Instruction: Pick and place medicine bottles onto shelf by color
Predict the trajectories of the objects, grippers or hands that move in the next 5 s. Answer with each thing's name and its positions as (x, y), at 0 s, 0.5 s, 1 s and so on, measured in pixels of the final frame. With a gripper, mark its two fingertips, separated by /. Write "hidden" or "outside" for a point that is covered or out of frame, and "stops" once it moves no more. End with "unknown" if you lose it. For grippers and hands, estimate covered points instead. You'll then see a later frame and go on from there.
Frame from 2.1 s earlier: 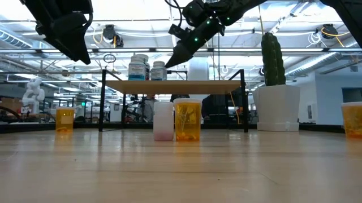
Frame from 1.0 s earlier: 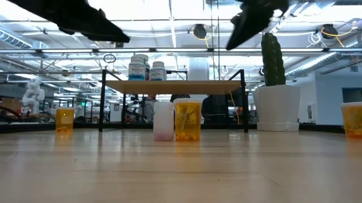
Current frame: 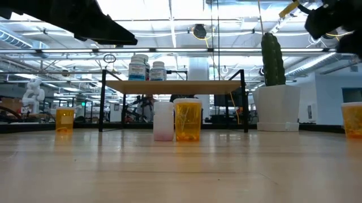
white bottle with red label: hidden hidden hidden hidden hidden hidden (213, 51) (200, 55) (198, 50) (191, 32) (176, 1)
robot's left gripper: (138, 41)/(136, 37) (145, 47)/(145, 46) (155, 35)/(153, 35) (155, 38)/(154, 39) (156, 37)/(155, 38) (157, 35)/(156, 35) (186, 41)/(183, 47) (194, 52)/(197, 60) (194, 53)/(196, 57) (187, 41)/(188, 38) outside
robot's right gripper: outside outside outside outside outside outside (220, 36)/(228, 53) (202, 41)/(208, 56) (202, 41)/(208, 56) (201, 13)/(196, 27) outside

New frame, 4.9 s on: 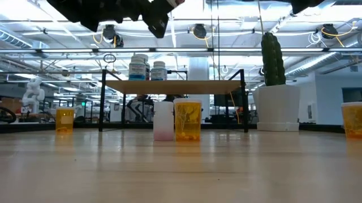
white bottle with red label: (176, 1) hidden hidden (171, 17) (168, 52) (159, 70) stops
amber pill bottle with label: (64, 120) (64, 120) (64, 120) (64, 120) (64, 120) (64, 120) (64, 120) (64, 120) (64, 120) (67, 120) (89, 113)
robot's left gripper: outside outside outside (183, 43)/(182, 26) (134, 71)/(146, 69) (120, 74)/(132, 78) (106, 75)/(119, 83) (72, 85)/(89, 91) (64, 109)/(83, 114) (69, 118)/(80, 121) (98, 113)/(102, 111)
robot's right gripper: outside outside outside outside/(175, 3) (165, 46)/(168, 47) (158, 65)/(162, 67) (157, 65)/(164, 67) (159, 47)/(166, 53) (162, 32)/(167, 40) (170, 27)/(175, 35) (177, 39)/(179, 47)

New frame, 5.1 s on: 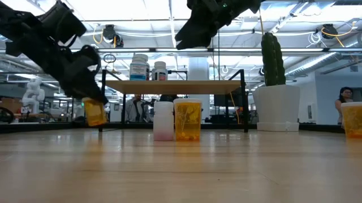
amber pill bottle with label: (94, 111) (106, 119) (114, 118) (115, 118) (120, 114) (139, 91) (159, 68) (176, 52) (180, 66) (181, 75) (178, 76)
robot's left gripper: (104, 107)/(108, 104) (119, 114)/(122, 112) (138, 104)/(140, 98) (124, 64)/(129, 56) (108, 67)/(112, 63) (109, 67)/(113, 62) (107, 69)/(112, 65) (110, 78)/(116, 74) (114, 78)/(120, 75) stops
robot's right gripper: (177, 39)/(178, 48) (174, 33)/(175, 43) (171, 36)/(170, 46) (126, 80)/(133, 86) (116, 109)/(127, 110) (121, 109)/(125, 111) (146, 56)/(148, 61) (177, 47)/(180, 50) (177, 67)/(181, 69) (176, 73)/(180, 75) (175, 73)/(180, 76)

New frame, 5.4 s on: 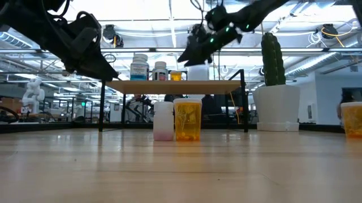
amber pill bottle: (188, 120) (188, 120) (188, 120) (188, 120) (186, 95) (183, 50) (178, 67) (177, 75) stops
robot's left gripper: (114, 79)/(119, 76) (112, 81)/(118, 77) (123, 66)/(128, 61) (123, 74)/(129, 70) (124, 74)/(130, 71) (126, 74)/(132, 70) (126, 74)/(133, 71) (126, 75)/(132, 73) stops
robot's right gripper: (178, 61)/(185, 65) (193, 42)/(189, 53) (193, 83)/(185, 90) (192, 106)/(186, 109) (190, 94)/(185, 98) (182, 35)/(183, 39) (173, 65)/(177, 68) (175, 68)/(180, 71) (174, 45)/(178, 50) (165, 27)/(161, 41) (162, 109)/(158, 112)

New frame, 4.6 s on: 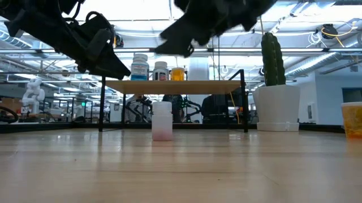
translucent white bottle with pink pills: (162, 121) (162, 121) (167, 91) (172, 61) (175, 56) (178, 68) (179, 73) stops
robot's left gripper: (125, 77)/(131, 75) (124, 78)/(131, 76) (123, 80)/(130, 78) (124, 80)/(130, 78) (128, 74)/(134, 71) (127, 75)/(133, 72) (127, 74)/(133, 73) (128, 74)/(133, 73) (132, 72)/(135, 70) stops
robot's right gripper: (163, 37)/(158, 52) (163, 114)/(159, 116) (163, 114)/(162, 116) (167, 64)/(168, 68) (178, 54)/(181, 56) (174, 70)/(179, 72) (174, 54)/(181, 59) (181, 55)/(182, 60) (230, 74)/(224, 74) (284, 72)/(275, 68) (318, 68)/(313, 66)

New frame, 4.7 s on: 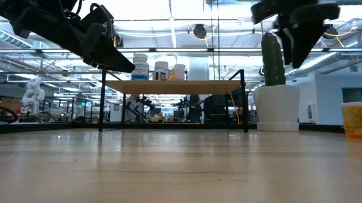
amber pill bottle: (356, 120) (356, 120) (356, 120) (355, 120) (323, 107) (245, 76) (199, 63) (199, 75) (199, 77) (198, 77) (195, 78)
robot's left gripper: (133, 70)/(136, 68) (133, 72)/(136, 68) (132, 73)/(135, 68) (132, 73)/(135, 69) (133, 72)/(136, 67) (136, 68)/(140, 63) (135, 75)/(139, 70) (139, 85)/(143, 81) (139, 85)/(143, 81) (139, 85)/(143, 82) (138, 76)/(143, 72)
robot's right gripper: (296, 66)/(288, 62) (345, 82)/(337, 81) (359, 96)/(351, 95) outside/(357, 106) (328, 88)/(323, 93) (228, 46)/(227, 51) (198, 65)/(200, 66) (200, 74)/(202, 75) (198, 73)/(201, 74) (195, 70)/(198, 71) (203, 42)/(206, 45)

